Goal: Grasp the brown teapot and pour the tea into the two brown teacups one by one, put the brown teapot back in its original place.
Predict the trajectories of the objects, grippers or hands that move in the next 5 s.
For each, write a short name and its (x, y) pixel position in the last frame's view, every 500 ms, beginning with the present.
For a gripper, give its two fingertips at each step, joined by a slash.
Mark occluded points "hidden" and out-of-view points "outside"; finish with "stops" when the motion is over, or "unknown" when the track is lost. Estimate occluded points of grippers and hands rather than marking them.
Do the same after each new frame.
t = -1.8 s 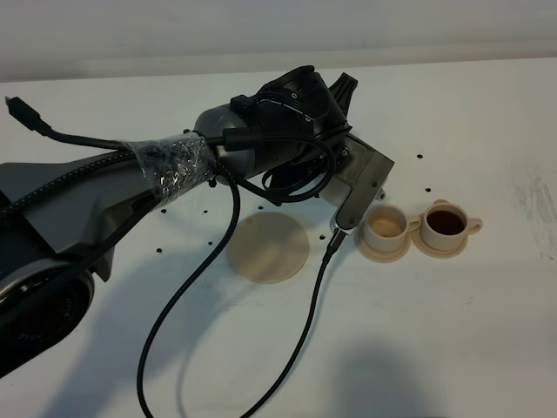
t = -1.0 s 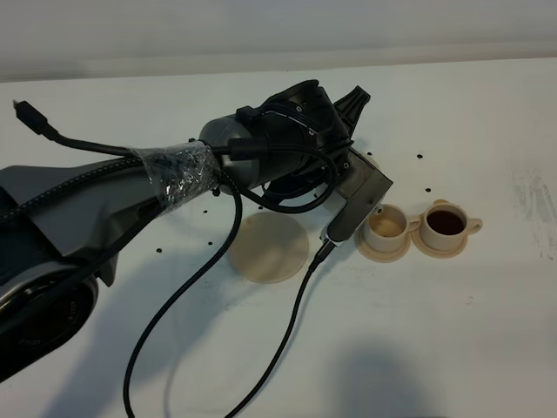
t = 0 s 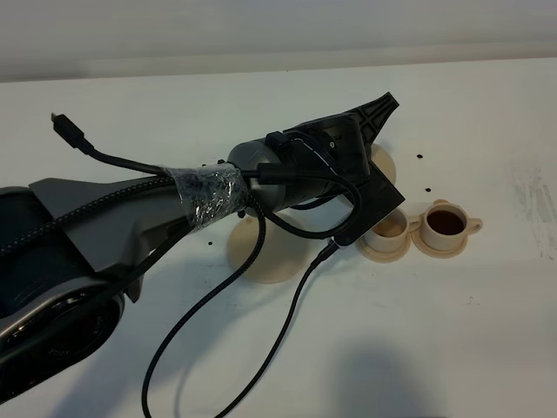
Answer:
brown teapot: (364, 177) (375, 173) (379, 171) (379, 165) (384, 165) (385, 165) (394, 165) (396, 163) stops
black robot gripper: (340, 148)/(349, 144) (354, 142)/(363, 138) (361, 138)/(370, 134) (364, 132)/(372, 129) (370, 131)/(379, 128) (372, 130)/(382, 128) (381, 128)/(390, 127) (383, 126)/(392, 125) stops

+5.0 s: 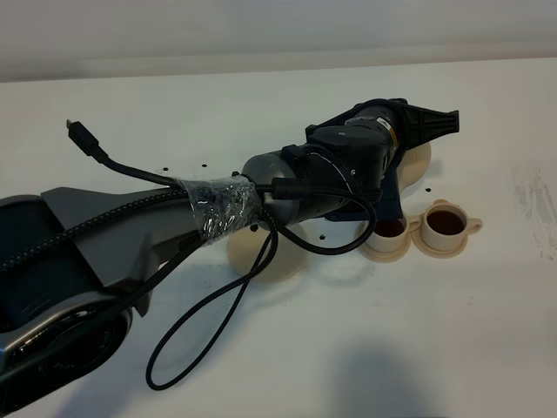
brown teapot: (397, 160) (399, 161) (399, 161) (399, 161) (399, 170) (382, 178) (366, 219) (366, 255) (372, 288) (363, 277) (298, 235)
black robot gripper: (386, 124)/(395, 124) (388, 124)/(398, 125) (389, 124)/(398, 125) (389, 124)/(398, 125) (386, 132)/(395, 132) (366, 145)/(375, 143) (332, 196)/(336, 201) (318, 250)/(320, 260) (328, 303)/(336, 309) (317, 296)/(326, 302) (258, 255)/(267, 261)

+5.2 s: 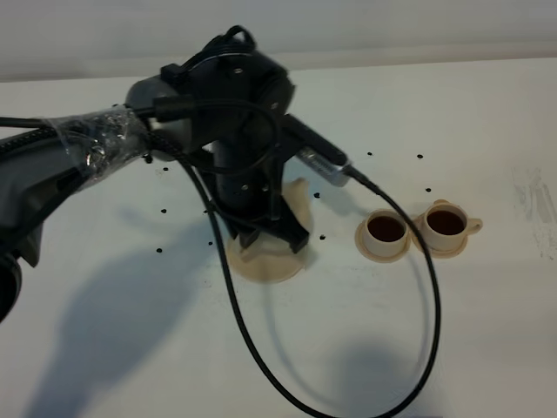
brown teapot: (275, 221) (274, 236) (274, 237) (259, 235) stops
black robot gripper: (237, 240)/(246, 247) (235, 261)/(245, 270) (235, 262)/(245, 271) (223, 259)/(232, 267) (213, 256)/(230, 270) (204, 252)/(230, 274) (136, 307)/(171, 326) (53, 376)/(98, 390) outside outside outside

